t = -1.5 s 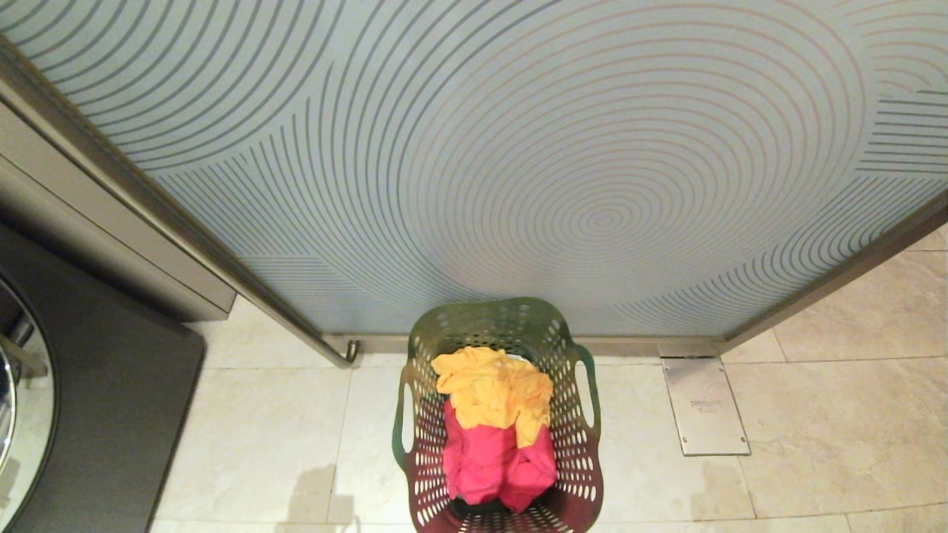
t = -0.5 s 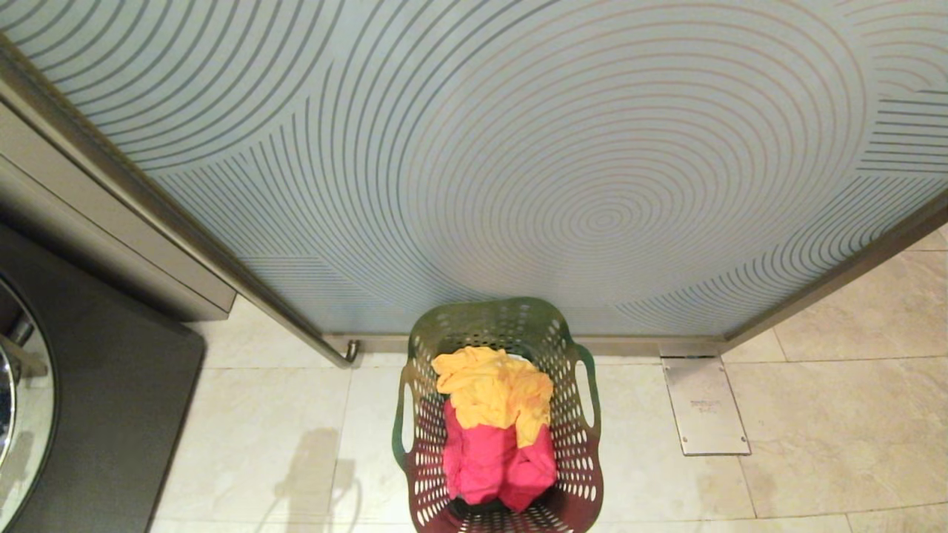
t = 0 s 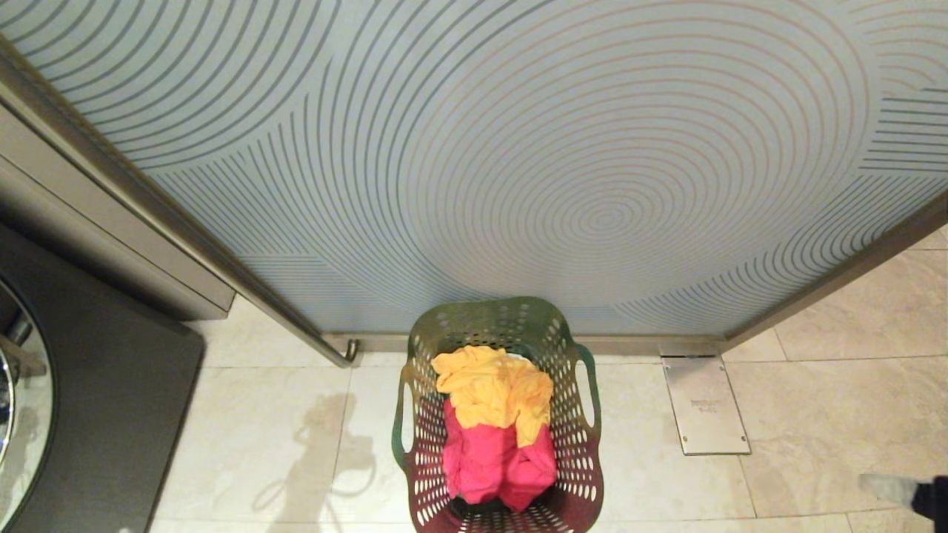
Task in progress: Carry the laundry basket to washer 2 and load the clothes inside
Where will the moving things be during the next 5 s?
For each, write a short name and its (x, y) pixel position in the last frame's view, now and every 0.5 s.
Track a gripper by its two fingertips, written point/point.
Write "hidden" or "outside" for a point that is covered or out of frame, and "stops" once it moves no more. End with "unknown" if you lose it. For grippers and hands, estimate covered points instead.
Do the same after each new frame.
left gripper: outside outside (314, 474)/(314, 474) (370, 462)/(370, 462) (412, 460)/(411, 461) (441, 444)/(438, 445) (447, 438)/(441, 440) (452, 440)/(445, 440) (459, 446)/(450, 443) (473, 427)/(461, 428) (478, 429)/(465, 429)
right gripper: (859, 483)/(859, 483) (771, 480)/(771, 480) (683, 477)/(683, 477) (664, 473)/(664, 473) (641, 452)/(641, 452) (625, 438)/(626, 438) (622, 438)/(624, 438) (614, 421)/(617, 419) (597, 398)/(601, 398) (577, 384)/(584, 385) (552, 363)/(561, 367)

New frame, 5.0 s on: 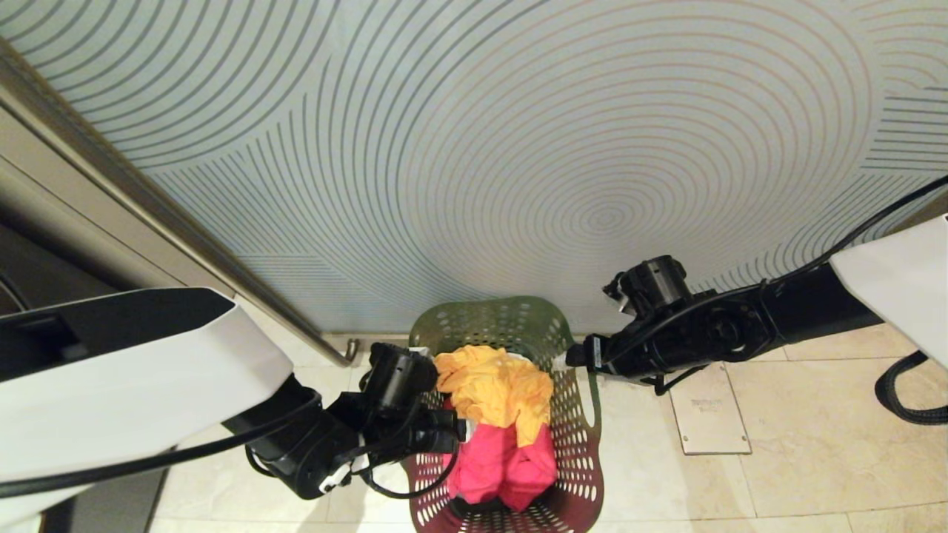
green laundry basket with clothes: (499, 416) (501, 416) (502, 416) (505, 417) (505, 417) (509, 415) (505, 409) (486, 401) (478, 406) stops
left gripper: (478, 429)/(465, 429) (483, 425)/(469, 426) (488, 420)/(472, 422) (478, 421)/(470, 423) (470, 425)/(470, 425) (467, 424)/(467, 424) (453, 432)/(453, 432) (411, 455)/(411, 455) (380, 478)/(380, 478) (378, 475)/(378, 475) (375, 472)/(375, 472)
right gripper: (552, 363)/(561, 367) (540, 373)/(551, 375) (528, 384)/(541, 384) (533, 389)/(543, 389) (552, 389)/(552, 389) (559, 380)/(559, 380) (557, 359)/(557, 359) (551, 361)/(551, 361) (569, 379)/(569, 379) stops

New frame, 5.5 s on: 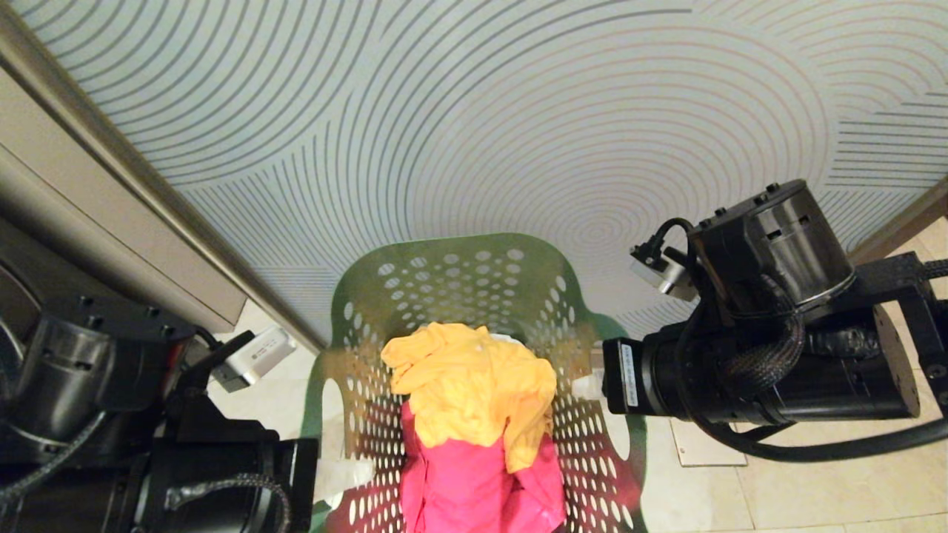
green laundry basket with clothes: (472, 409) (471, 412) (470, 415) (470, 420) (472, 426) (472, 428) (472, 431) stops
left gripper: (373, 471)/(373, 471) (372, 476)/(372, 476) (370, 483)/(370, 483) (369, 485)/(369, 485) (366, 491)/(366, 491) (363, 495)/(363, 495) (361, 500)/(361, 500) (355, 509)/(355, 509) (348, 520)/(348, 520) (344, 526)/(344, 526) (344, 529)/(344, 529)
right gripper: (572, 386)/(572, 386) (569, 390)/(569, 390) (567, 400)/(567, 400) (567, 412)/(567, 412) (570, 421)/(570, 421) (574, 422)/(574, 422) (579, 427)/(579, 427) (582, 431)/(582, 431) (585, 435)/(585, 435) (587, 440)/(587, 440) (592, 444)/(592, 444)

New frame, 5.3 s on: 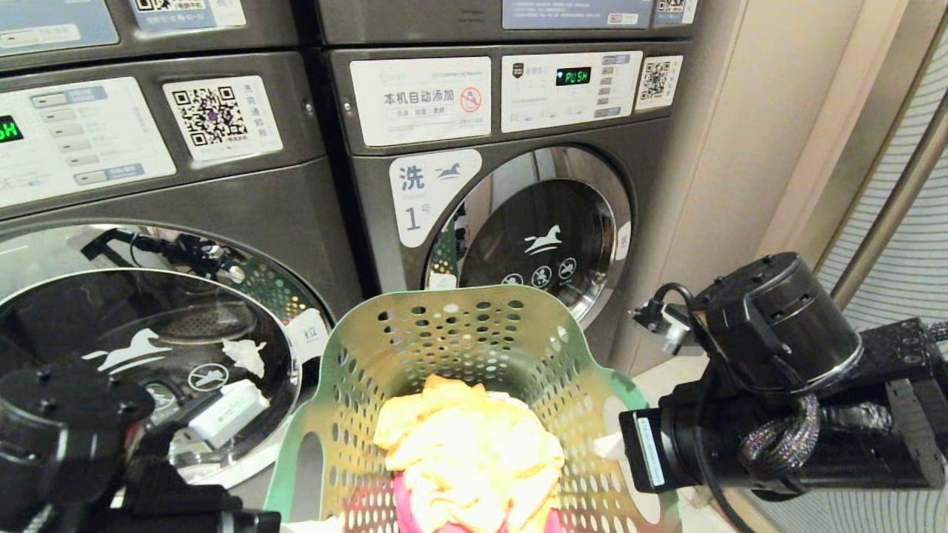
green laundry basket with clothes: (472, 440) (477, 436) (493, 435) (514, 430) (541, 421) (571, 411) (591, 400) (599, 391) (593, 387) (578, 378) (567, 376)
left gripper: (344, 530)/(344, 530) (351, 532)/(351, 532) (373, 532)/(373, 532) (400, 528)/(400, 528) (433, 522)/(433, 522) (472, 516)/(472, 516) (501, 506)/(501, 506) (516, 497)/(516, 497) (517, 493)/(517, 493) (516, 472)/(516, 472) (514, 458)/(514, 458)
right gripper: (594, 446)/(594, 446) (601, 439)/(601, 439) (618, 437)/(618, 437) (631, 429)/(631, 429) (646, 412)/(646, 412) (665, 388)/(665, 388) (678, 364)/(678, 364) (682, 349)/(682, 349) (674, 343)/(674, 343) (656, 330)/(656, 330) (647, 324)/(647, 324)

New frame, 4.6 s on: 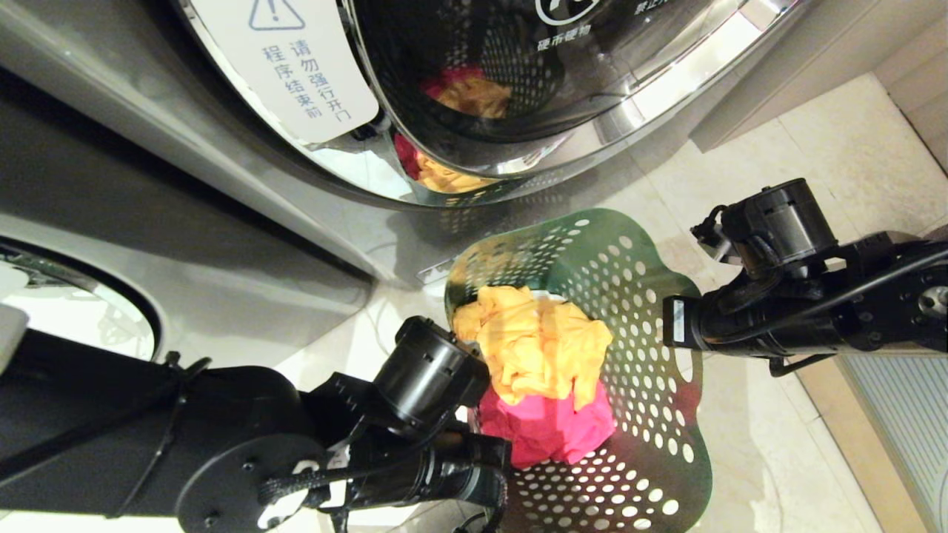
green laundry basket with clothes: (575, 376) (565, 376) (556, 376) (550, 376) (534, 373) (518, 371) (532, 366) (569, 355) (584, 340) stops
left gripper: (515, 468)/(515, 468) (514, 456)/(514, 456) (507, 446)/(505, 447) (490, 442)/(486, 443) (447, 448)/(443, 444) (404, 454)/(399, 445) (427, 433)/(413, 430) (491, 366)/(464, 379) (486, 335)/(454, 355) (447, 347)/(391, 354) (402, 401)/(314, 393)
right gripper: (652, 327)/(652, 327) (646, 324)/(646, 324) (644, 322)/(644, 322) (645, 324)/(645, 324) (635, 325)/(635, 325) (624, 326)/(624, 326) (628, 320)/(628, 320) (653, 301)/(653, 301) (664, 277)/(664, 277) (661, 271)/(661, 271) (643, 276)/(644, 277)

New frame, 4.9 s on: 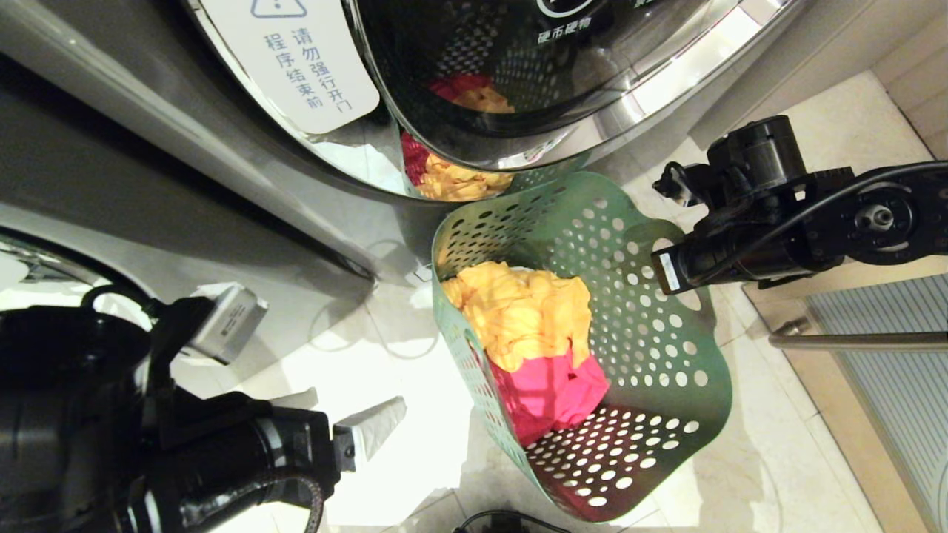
green laundry basket with clothes: (582, 343) (582, 347) (581, 348) (564, 349) stops
left gripper: (403, 400)/(315, 392) (394, 412)/(306, 397) (387, 420)/(298, 404) (354, 419)/(266, 407) (310, 438)/(235, 424) (265, 457)/(204, 441) (233, 471)/(181, 453) outside outside outside outside
right gripper: (644, 277)/(644, 277) (638, 273)/(640, 275) (658, 265)/(666, 270) (678, 257)/(690, 269) (738, 312)/(749, 323) (797, 367)/(808, 376) (841, 407)/(852, 416) outside outside outside outside

